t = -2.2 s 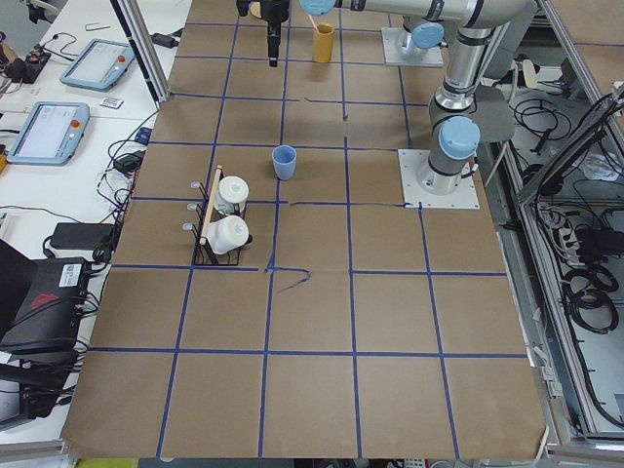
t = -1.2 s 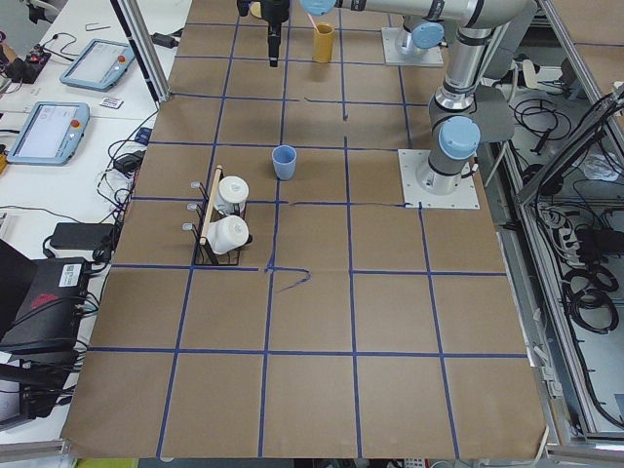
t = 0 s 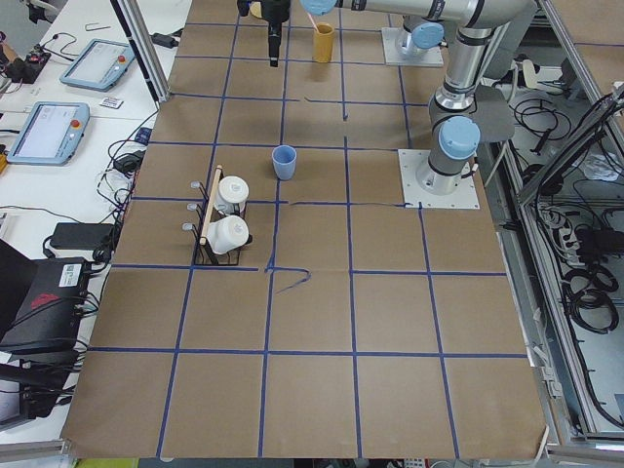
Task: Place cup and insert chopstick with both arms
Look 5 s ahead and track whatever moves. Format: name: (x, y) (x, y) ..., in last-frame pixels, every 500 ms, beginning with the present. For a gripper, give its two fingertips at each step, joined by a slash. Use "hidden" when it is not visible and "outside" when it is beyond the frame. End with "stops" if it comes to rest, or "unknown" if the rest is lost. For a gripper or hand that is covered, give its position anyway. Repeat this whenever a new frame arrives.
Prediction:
light blue cup: (284, 162) (284, 162) (284, 162) (284, 162) (284, 162) (285, 162) (287, 163) (286, 157) (280, 138) (271, 112) (261, 87)
left gripper: (274, 67)/(274, 61) (274, 67)/(274, 61) (276, 68)/(276, 62) (277, 94)/(277, 87) (278, 125)/(278, 118) (282, 144)/(282, 137) (286, 154)/(286, 148) (286, 152)/(286, 147) (279, 131)/(279, 127) (270, 105)/(270, 102) (260, 79)/(260, 76)

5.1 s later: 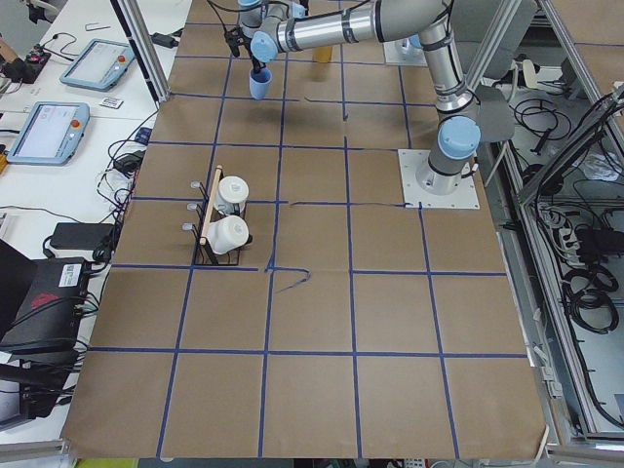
pink chopstick: hidden hidden hidden hidden hidden (278, 30) (274, 34) (267, 40) (261, 47) (258, 53) (259, 59)
left gripper: (258, 76)/(258, 73) (257, 74)/(258, 70) (256, 72)/(257, 67) (256, 70)/(258, 63) (265, 66)/(267, 59) (284, 73)/(284, 66) (292, 76)/(292, 69) stops
right gripper: (305, 14)/(306, 11) outside outside outside outside (274, 10)/(274, 7) (271, 13)/(271, 10) (265, 18)/(265, 15) (258, 24)/(258, 21) outside outside

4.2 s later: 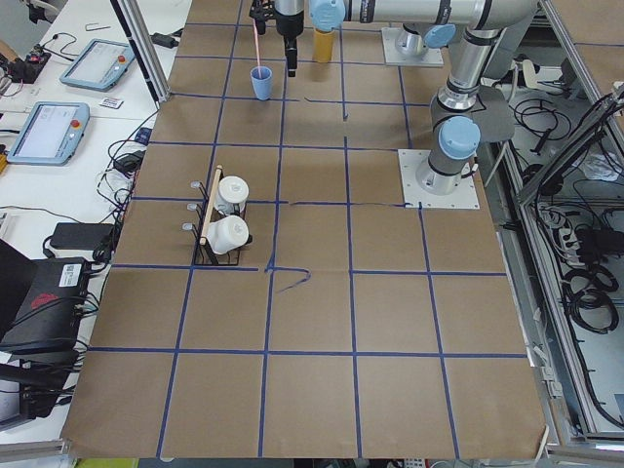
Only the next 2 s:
pink chopstick: (257, 50) (258, 56) (259, 62) stops

